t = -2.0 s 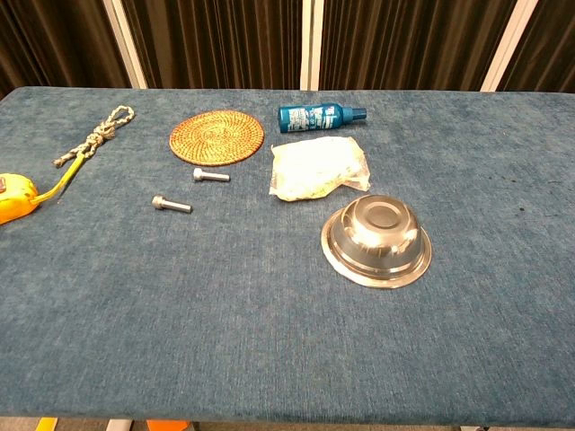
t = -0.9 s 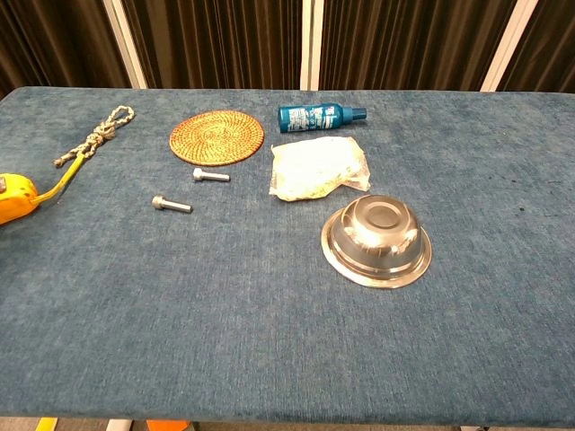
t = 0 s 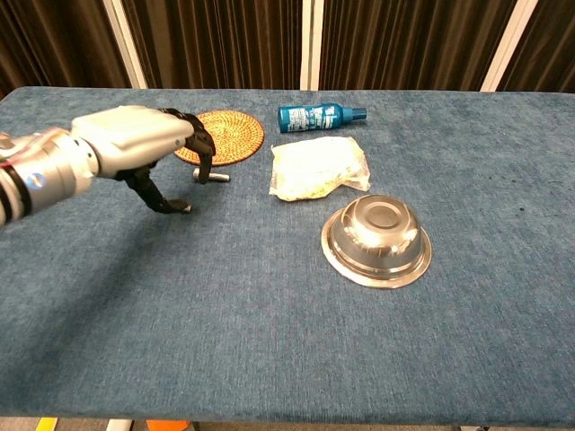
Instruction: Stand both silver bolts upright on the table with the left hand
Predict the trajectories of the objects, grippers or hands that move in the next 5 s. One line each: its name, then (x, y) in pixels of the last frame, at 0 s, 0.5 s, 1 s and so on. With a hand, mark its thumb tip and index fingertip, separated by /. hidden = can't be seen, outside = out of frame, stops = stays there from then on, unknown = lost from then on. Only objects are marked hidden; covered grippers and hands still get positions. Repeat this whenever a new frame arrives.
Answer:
silver bolt: (172, 205) (172, 205) (172, 204) (171, 197) (152, 181) (141, 164) (134, 164) (133, 165) (133, 165) (133, 165) hidden
left robot hand: (185, 206)/(203, 181) (183, 213)/(193, 198) (184, 214)/(192, 203) (181, 202)/(187, 192) (156, 178)/(160, 170) (141, 161)/(144, 151) (131, 157)/(137, 147) (131, 153)/(142, 135) (171, 141)/(184, 119) (212, 170)/(222, 151) (217, 186)/(225, 174)

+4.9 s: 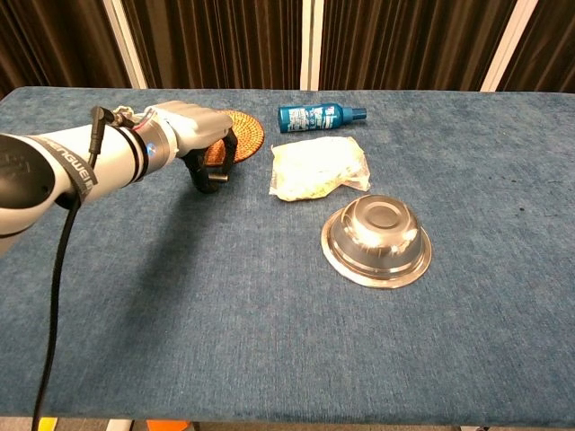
silver bolt: (209, 177) (209, 178) (208, 179) (209, 179) (211, 173) (215, 176) (220, 180) (225, 179) (225, 177) (220, 176) (217, 175)
left robot hand: (217, 187)/(225, 174) (221, 185)/(228, 173) (222, 186)/(227, 175) (221, 187)/(224, 177) (221, 178)/(224, 168) (223, 176)/(225, 167) (227, 180)/(228, 171) (230, 176)/(231, 167) (228, 172)/(229, 163) (222, 171)/(224, 161) (194, 147)/(203, 126)

